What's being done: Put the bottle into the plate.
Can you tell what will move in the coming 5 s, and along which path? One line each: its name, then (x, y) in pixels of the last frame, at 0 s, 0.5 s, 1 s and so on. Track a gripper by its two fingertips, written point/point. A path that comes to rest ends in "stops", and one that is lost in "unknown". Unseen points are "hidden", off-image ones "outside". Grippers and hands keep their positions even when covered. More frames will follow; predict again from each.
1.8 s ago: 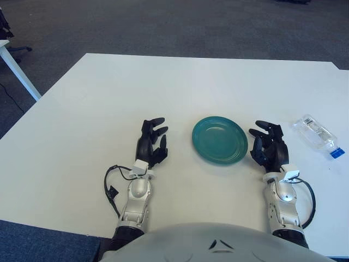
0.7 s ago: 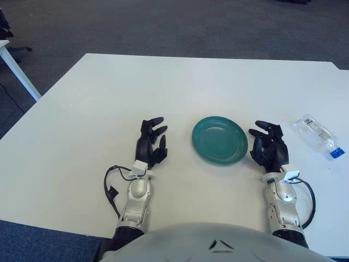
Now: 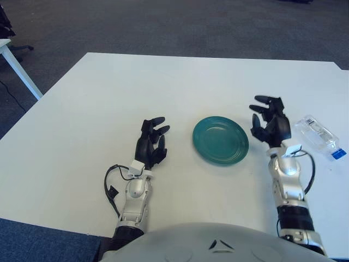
left gripper: (163, 135)/(165, 118) (162, 135)/(165, 118) (162, 133)/(165, 117) (161, 133)/(165, 117) (157, 133)/(162, 116) (153, 133)/(158, 116) (149, 132)/(154, 115) (147, 132)/(152, 115) (144, 131)/(150, 115) (140, 131)/(148, 114) (135, 131)/(146, 112)
right gripper: (254, 114)/(255, 97) (261, 105)/(273, 83) (283, 106)/(294, 75) (299, 109)/(311, 74) (300, 113)/(313, 78) (300, 114)/(314, 77) (300, 114)/(313, 77) (301, 116)/(316, 81) (308, 118)/(327, 94) (316, 119)/(341, 109) (318, 123)/(347, 117)

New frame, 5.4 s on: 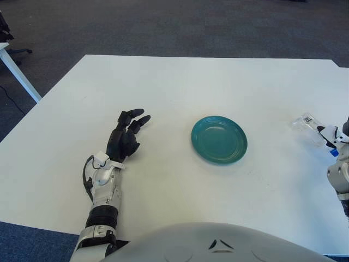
clear plastic bottle with blue cap: (318, 135) (318, 135) (318, 135) (317, 134) (311, 128) (307, 123) (308, 121) (309, 120) (310, 119) (313, 117) (315, 115)
left gripper: (130, 130)/(143, 110) (130, 130)/(143, 110) (129, 131)/(142, 112) (128, 133)/(142, 113) (128, 134)/(142, 114) (129, 135)/(143, 115) (128, 137)/(143, 116) (128, 138)/(142, 117) (129, 139)/(143, 118) (131, 139)/(145, 119) (133, 140)/(146, 119)
right gripper: (317, 127)/(348, 119) (313, 132)/(345, 117) (304, 137)/(335, 120) (298, 140)/(326, 123) (293, 134)/(319, 117) (289, 128)/(314, 112) (291, 125)/(315, 111) (293, 122)/(317, 110) (296, 121)/(318, 109) (299, 120)/(319, 108) (303, 119)/(320, 108)

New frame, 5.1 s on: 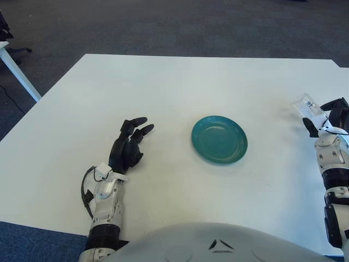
clear plastic bottle with blue cap: (315, 114) (314, 111) (313, 107) (311, 105) (305, 104) (286, 108) (253, 111) (224, 116) (215, 125) (210, 132) (211, 136)
left gripper: (134, 140)/(147, 119) (135, 138)/(148, 118) (136, 136)/(149, 116) (137, 135)/(149, 116) (137, 135)/(149, 115) (137, 135)/(149, 115) (137, 134)/(149, 115) (137, 134)/(150, 114) stops
right gripper: (303, 118)/(320, 108) (303, 116)/(320, 104) (304, 114)/(320, 100) (302, 112)/(318, 97) (298, 112)/(312, 95) (280, 117)/(290, 98) (250, 121)/(254, 101) (225, 125)/(223, 104) (218, 133)/(212, 113) (214, 140)/(206, 119) (215, 145)/(207, 124)

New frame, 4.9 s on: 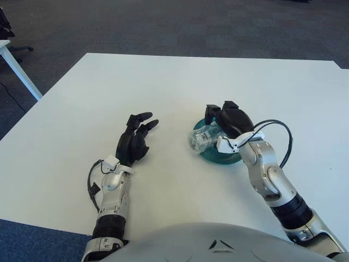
clear plastic bottle with blue cap: (210, 135) (213, 137) (213, 130) (213, 127) stops
left gripper: (140, 133)/(152, 114) (140, 133)/(152, 114) (140, 134)/(152, 114) (140, 134)/(152, 114) (140, 134)/(152, 114) (139, 132)/(151, 113) (135, 131)/(148, 112) (130, 131)/(144, 112) (125, 131)/(140, 112) (122, 131)/(137, 112) (120, 132)/(136, 113)
right gripper: (215, 144)/(206, 123) (216, 148)/(211, 124) (215, 144)/(211, 111) (219, 141)/(215, 103) (231, 128)/(231, 89) (257, 102)/(261, 81) (271, 108)/(271, 94) (275, 116)/(272, 105) (268, 120)/(264, 110) (264, 124)/(260, 115) (261, 125)/(259, 116)

